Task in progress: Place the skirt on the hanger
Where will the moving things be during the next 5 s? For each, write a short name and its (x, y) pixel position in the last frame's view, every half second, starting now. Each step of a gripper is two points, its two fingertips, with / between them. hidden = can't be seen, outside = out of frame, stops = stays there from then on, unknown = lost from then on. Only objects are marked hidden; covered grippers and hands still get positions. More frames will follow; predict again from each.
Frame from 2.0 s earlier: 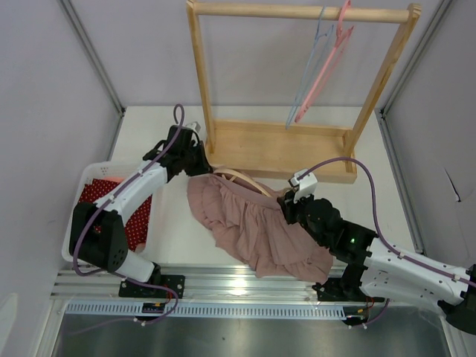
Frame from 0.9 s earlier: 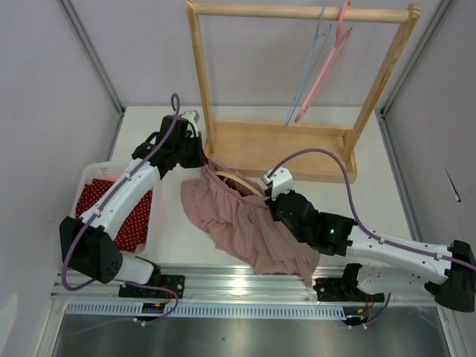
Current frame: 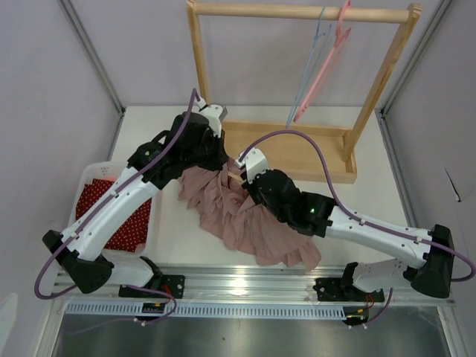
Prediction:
dusty pink ruffled skirt: (245, 216) (242, 214) (249, 214) (255, 209) (249, 220) (258, 221) (261, 220) (262, 222) (250, 220) (241, 211) (234, 204)
beige hanger: (235, 178) (236, 179) (242, 183) (256, 178) (256, 185) (258, 185) (258, 184) (260, 183) (254, 177) (248, 169) (244, 162)
robot's left gripper: (227, 159)/(227, 159) (227, 164)/(229, 165) (220, 155)/(233, 162) (223, 149)/(234, 163) (240, 163)/(246, 181) (240, 176)/(244, 195) (242, 175)/(246, 194) (249, 191)/(249, 193) (239, 186)/(241, 189) (231, 180)/(233, 183) (226, 177)/(228, 180)
robot's right gripper: (249, 177)/(250, 176) (243, 172)/(245, 171) (249, 173)/(251, 172) (263, 171)/(264, 169) (262, 176)/(263, 174) (263, 176)/(264, 175) (263, 176)/(264, 174) (265, 173)/(266, 171) (267, 165)/(282, 153) (274, 164)/(287, 157) (284, 157)/(285, 157)

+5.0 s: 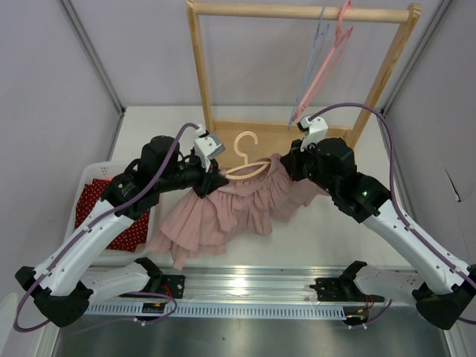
dusty pink ruffled skirt: (234, 206) (226, 180) (219, 155) (221, 110) (223, 85) (225, 86) (225, 90) stops
beige hanger: (245, 165) (232, 136) (219, 107) (219, 53) (219, 25) (220, 28) (220, 32) stops
robot's left gripper: (227, 177)/(229, 180) (211, 159)/(214, 162) (202, 126)/(206, 128) (207, 73)/(211, 75) (207, 50)/(211, 51) (211, 51)/(216, 52) (214, 56)/(218, 58) (193, 51)/(219, 57) (155, 108)/(185, 110) (121, 196)/(143, 181) (120, 221)/(133, 203)
robot's right gripper: (283, 158)/(283, 158) (288, 154)/(309, 151) (322, 143)/(343, 143) (328, 141)/(349, 142) (328, 140)/(349, 140) (328, 141)/(349, 141) (324, 145)/(345, 144) (321, 145)/(343, 145) (306, 151)/(327, 150) (288, 181)/(306, 179) (283, 189)/(301, 186)

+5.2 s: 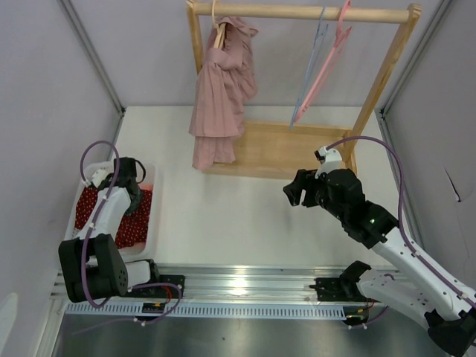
red polka-dot skirt: (114, 215) (114, 206) (129, 179) (166, 171) (217, 198) (259, 216) (260, 215) (262, 213) (266, 211) stops
robot's left gripper: (128, 211)/(131, 206) (121, 189)/(121, 189) (114, 154)/(114, 154) (143, 134)/(143, 134) (224, 184)/(224, 184) (248, 185)/(267, 187) (206, 188)/(218, 186) (208, 192)/(216, 189) (241, 212)/(246, 212) (244, 219)/(246, 219) (219, 210)/(228, 208)
robot's right gripper: (285, 188)/(302, 184) (285, 187)/(303, 184) (283, 186)/(301, 182) (283, 181)/(301, 178) (289, 179)/(308, 176) (294, 181)/(313, 179) (259, 210)/(274, 203) (263, 214)/(271, 212) (290, 215)/(291, 215) (290, 219)/(296, 219) (257, 214)/(264, 212)

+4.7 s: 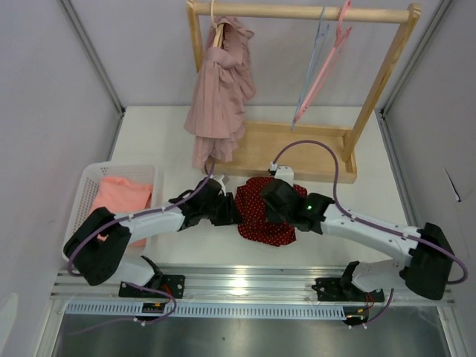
red polka-dot skirt: (269, 210) (269, 210) (269, 210) (269, 210) (269, 210) (270, 210) (271, 209) (260, 197) (261, 190) (257, 209) (258, 213)
robot's left gripper: (235, 222)/(242, 221) (216, 210)/(225, 208) (216, 215)/(224, 212) (236, 217)/(244, 216) (245, 224)/(253, 224) (252, 226)/(258, 225) (253, 218)/(253, 218) (213, 161)/(213, 161) (199, 164)/(199, 164) (180, 182)/(180, 182) (206, 166)/(206, 166)
robot's right gripper: (267, 211)/(274, 210) (249, 214)/(257, 212) (249, 217)/(255, 216) (258, 207)/(258, 207) (273, 197)/(273, 197) (284, 196)/(284, 196) (300, 191)/(300, 191) (336, 169)/(336, 169) (344, 153)/(345, 153) (353, 165)/(353, 165) (318, 160)/(318, 160)

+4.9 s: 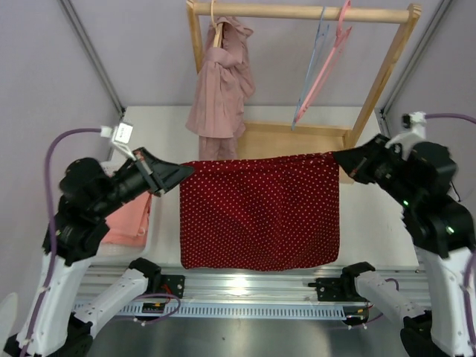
red polka-dot skirt: (260, 212) (256, 215) (253, 222) (253, 228) stops
robot's left gripper: (194, 167)/(194, 167) (218, 166)/(218, 166) (212, 176)/(212, 176) (204, 217)/(209, 214) (194, 195)/(203, 194) (187, 153)/(197, 159) (247, 88)/(261, 95) (307, 72)/(324, 84) (318, 78)/(334, 92) (318, 84)/(333, 98) (317, 84)/(327, 92)
robot's right gripper: (335, 152)/(335, 152) (310, 167)/(310, 167) (309, 176)/(309, 176) (299, 222)/(308, 229) (304, 211)/(315, 219) (317, 165)/(330, 172) (316, 174)/(328, 181) (312, 181)/(324, 188) (313, 185)/(325, 191) stops

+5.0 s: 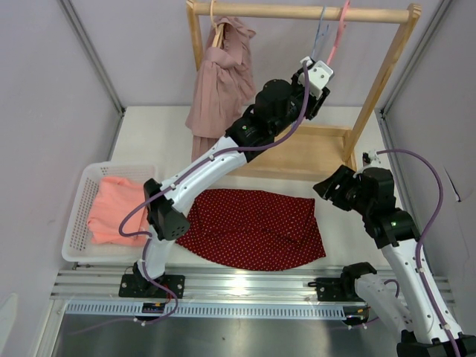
pink plastic hanger: (328, 63) (335, 56) (336, 54) (335, 57) (322, 76) (295, 140) (274, 218) (267, 236) (264, 235) (263, 236) (261, 238)
robot's left gripper: (317, 84)/(327, 92) (315, 81)/(316, 82) (314, 76)/(315, 77) (314, 79)/(315, 80) (293, 101)/(294, 102) (255, 148)/(256, 149) (238, 236)/(238, 237) (234, 241)/(235, 242) (234, 240)/(234, 241) (231, 242)/(232, 242) (232, 251)/(233, 251)
robot's right gripper: (315, 186)/(327, 192) (315, 186)/(327, 192) (316, 186)/(328, 192) (317, 186)/(329, 192) (318, 186)/(330, 192) (323, 187)/(335, 193) (326, 199)/(337, 205) (296, 231)/(306, 234) (292, 237)/(302, 240) (290, 232)/(300, 235) (290, 232)/(301, 234)

